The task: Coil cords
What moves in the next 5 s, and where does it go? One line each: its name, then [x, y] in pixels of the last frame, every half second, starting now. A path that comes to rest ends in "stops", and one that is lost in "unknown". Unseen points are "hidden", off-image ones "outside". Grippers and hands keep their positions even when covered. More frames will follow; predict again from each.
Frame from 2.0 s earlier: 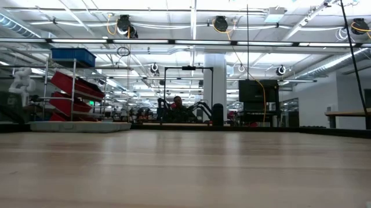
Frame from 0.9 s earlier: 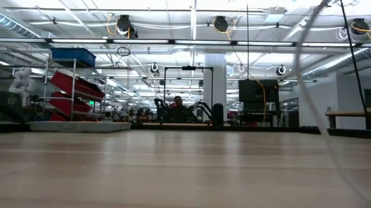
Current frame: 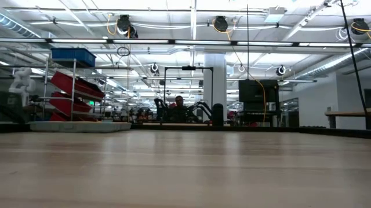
white cord: hidden hidden hidden hidden hidden [282, 39] hidden hidden hidden [234, 8] hidden

